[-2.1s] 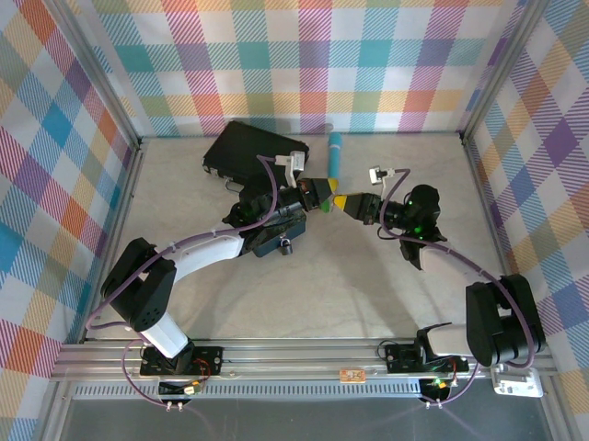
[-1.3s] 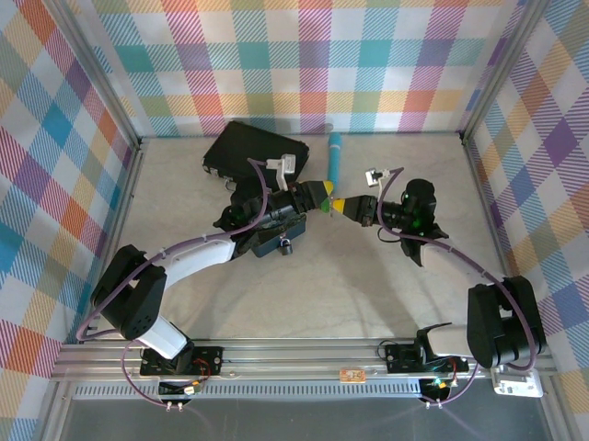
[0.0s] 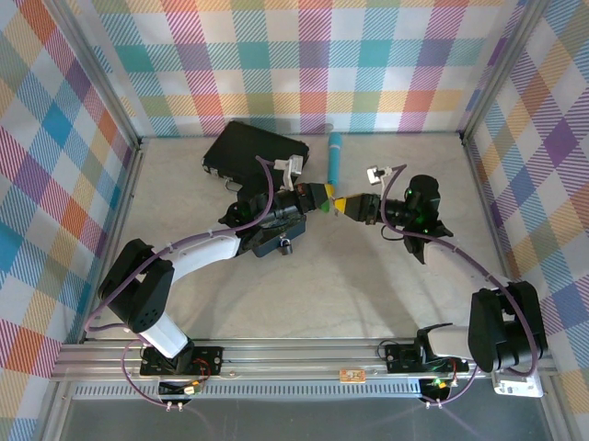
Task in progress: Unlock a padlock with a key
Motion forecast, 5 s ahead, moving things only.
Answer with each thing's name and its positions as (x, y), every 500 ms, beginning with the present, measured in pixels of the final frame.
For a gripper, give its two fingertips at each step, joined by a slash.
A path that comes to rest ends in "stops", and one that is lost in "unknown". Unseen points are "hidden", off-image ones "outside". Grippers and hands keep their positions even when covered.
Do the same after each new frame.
small silver keys on a ring: (334, 204) (332, 205) (332, 204) (333, 206) (338, 212) (350, 224) (350, 226) (351, 228) (351, 229) (345, 233) (331, 242)
robot's left gripper: (328, 181)/(328, 181) (328, 180)/(328, 180) (327, 180)/(327, 180) (326, 179)/(326, 179) (288, 188)/(302, 182) (269, 234)/(288, 229) (273, 237)/(289, 231) (273, 242)/(290, 238) (275, 237)/(285, 235) (282, 233)/(286, 232) (282, 239)/(285, 237)
robot's right gripper: (336, 201)/(338, 199) (335, 202)/(336, 201) (335, 202)/(336, 201) (335, 200)/(335, 200) (342, 211)/(342, 211) (352, 222)/(353, 222) (353, 227)/(353, 227) (353, 227)/(353, 227) (353, 227)/(353, 227) (351, 229)/(351, 229) (333, 241)/(333, 241)

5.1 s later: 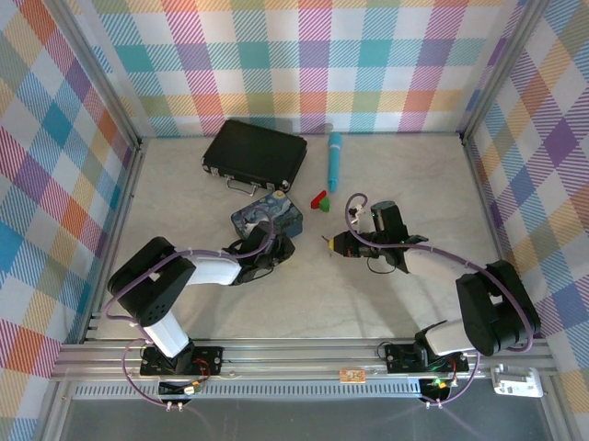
small silver keys on a ring: (329, 243) (310, 256) (303, 248) (303, 247) (305, 246) (303, 246) (301, 245) (299, 244) (297, 242) (294, 239) (293, 239)
blue Starry Night tin box: (268, 220) (266, 216) (271, 209) stops
robot's left gripper: (281, 241)/(284, 239) (282, 233)/(283, 231) (287, 226)/(288, 224) (287, 226)/(288, 224) (287, 226)/(288, 223) (287, 225)/(288, 223) (288, 225)/(288, 223) (285, 224)/(286, 222) stops
robot's right gripper: (331, 241)/(331, 241) (311, 255)/(311, 255) (304, 245)/(304, 245) (305, 242)/(305, 242) (306, 241)/(306, 241) (304, 243)/(304, 243) (302, 240)/(302, 240) (301, 238)/(301, 238) (298, 236)/(298, 237) (297, 235)/(297, 235) (294, 233)/(294, 233)

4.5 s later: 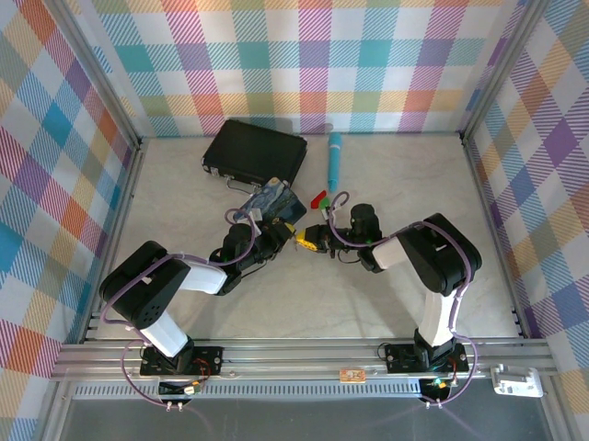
small silver keys on a ring: (294, 239) (293, 239) (291, 238) (289, 236) (288, 234) (287, 243) (283, 256) (280, 264) (282, 263) stops
small black padlock: (285, 230) (283, 229) (281, 227) (279, 225) (278, 224) (278, 233) (273, 249) (269, 259) (270, 260) (271, 260) (269, 254)
blue Starry Night tin box: (271, 209) (268, 209) (265, 210) (271, 206) (270, 205) (270, 210) (266, 220) (264, 228) (263, 229) (261, 229) (256, 225)
robot's left gripper: (286, 226)/(287, 224) (282, 226)/(283, 224) (278, 223)/(279, 220) (280, 222)/(281, 220) (277, 221)/(278, 220) (277, 230)/(278, 229) (273, 243)/(275, 241) (262, 255)/(264, 253) (253, 255)/(264, 249) (232, 244)/(248, 232) (216, 249)/(231, 234)
robot's right gripper: (297, 235)/(297, 235) (294, 233)/(294, 233) (289, 230)/(289, 231) (290, 231)/(290, 231) (288, 229)/(288, 229) (290, 238)/(290, 238) (297, 247)/(298, 251) (311, 237)/(319, 241) (315, 250)/(325, 249) (284, 253)/(295, 250) (263, 240)/(275, 236)

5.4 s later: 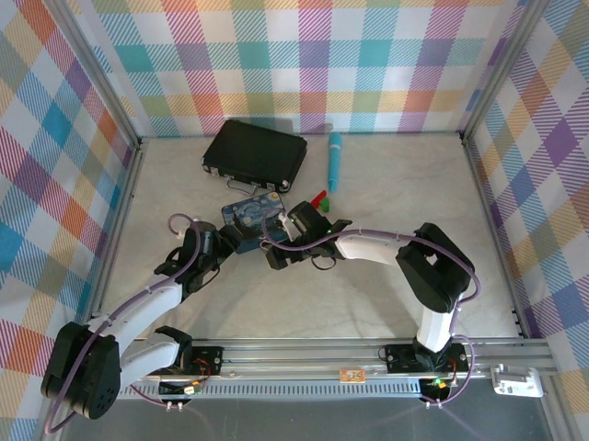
blue Starry Night tin box: (256, 222) (255, 222) (255, 222) (256, 219) (257, 211) (254, 211) (252, 211) stops
robot's left gripper: (211, 245)/(225, 230) (211, 240)/(224, 223) (212, 237)/(224, 220) (208, 235)/(219, 218) (205, 235)/(217, 218) (206, 235)/(220, 219) (219, 236)/(231, 223) (219, 235)/(231, 223) (205, 232)/(218, 217) (179, 233)/(196, 211) (176, 228)/(193, 205)
robot's right gripper: (269, 257)/(290, 246) (262, 254)/(289, 249) (267, 252)/(287, 248) (271, 248)/(282, 243) (271, 245)/(275, 243) (274, 240)/(275, 238) (267, 241)/(267, 239) (257, 238)/(258, 236) (250, 238)/(251, 236) (286, 256)/(287, 255) (313, 271)/(316, 268)

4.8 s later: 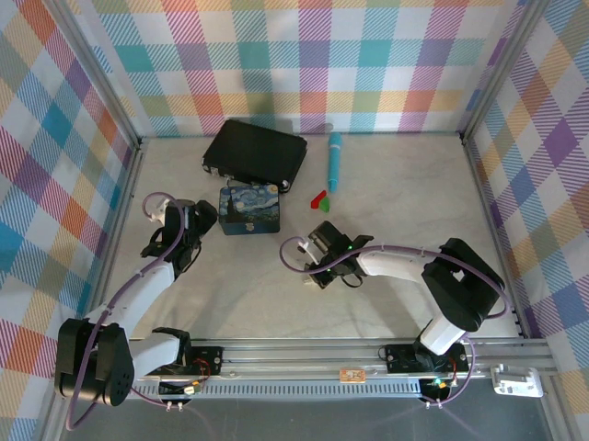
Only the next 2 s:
robot's left gripper: (177, 230)/(194, 207) (164, 229)/(184, 207) (149, 220)/(174, 204) (162, 223)/(189, 211) (171, 223)/(202, 213)
robot's right gripper: (312, 271)/(313, 270) (306, 267)/(324, 253) (381, 204)/(409, 203) (392, 211)/(422, 213) (390, 210)/(420, 210)

